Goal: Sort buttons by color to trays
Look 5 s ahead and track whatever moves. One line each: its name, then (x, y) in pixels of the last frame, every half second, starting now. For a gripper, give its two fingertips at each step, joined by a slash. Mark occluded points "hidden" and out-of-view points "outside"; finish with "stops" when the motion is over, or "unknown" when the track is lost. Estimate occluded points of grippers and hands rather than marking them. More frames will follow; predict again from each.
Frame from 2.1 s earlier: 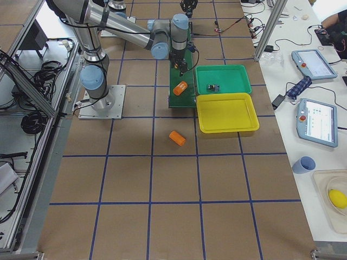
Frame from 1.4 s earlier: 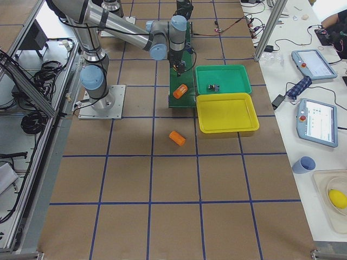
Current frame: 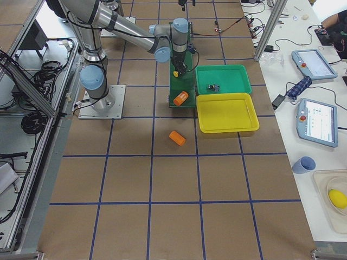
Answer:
orange cylinder with white print: (181, 98) (181, 101) (180, 113) (180, 125) (180, 133) stops
plain orange cylinder: (177, 138) (177, 138) (177, 139) (176, 140) (174, 141) (172, 143) stops
yellow push button: (178, 73) (187, 71) (199, 79) (212, 88) (219, 99) (220, 113) (220, 117) stops
yellow push button: hidden hidden hidden hidden (178, 54) hidden (179, 61) hidden hidden hidden hidden
robot's left gripper: (192, 7)/(183, 12) outside/(187, 5) outside/(183, 2) outside stops
robot's right gripper: (176, 71)/(180, 76) (185, 70)/(188, 73) (205, 71)/(208, 74) (216, 78)/(219, 81) (217, 101)/(220, 105) (212, 94)/(218, 104) (195, 76)/(203, 86) (177, 76)/(189, 84) (175, 78)/(187, 85) (176, 78)/(189, 83) (177, 75)/(190, 75)

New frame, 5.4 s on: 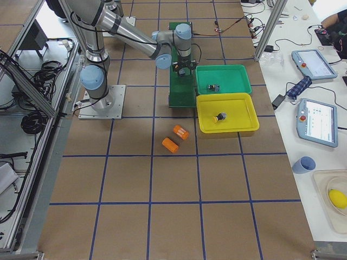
yellow push button: (182, 70) (189, 74) (197, 77) (205, 84) (213, 92) (220, 100) stops
robot's right gripper: (178, 74)/(190, 73) (182, 77)/(188, 76) (192, 80)/(199, 80) (210, 91)/(217, 91) (213, 97)/(220, 98) (205, 89)/(219, 93) (186, 75)/(200, 80) (177, 75)/(191, 76) (177, 73)/(190, 72) (178, 72)/(191, 71) (181, 73)/(188, 72)

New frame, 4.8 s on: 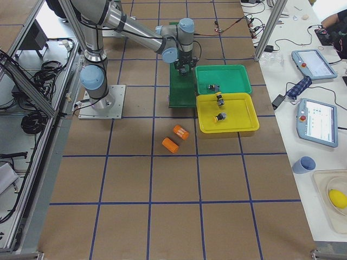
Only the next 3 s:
green push button: (183, 70) (197, 72) (210, 74) (209, 76) (209, 79) stops
robot's right gripper: (179, 73)/(190, 71) (187, 72)/(193, 71) (207, 77)/(212, 76) (204, 74)/(218, 73) (197, 51)/(212, 54) (187, 33)/(195, 41) (187, 26)/(188, 37)

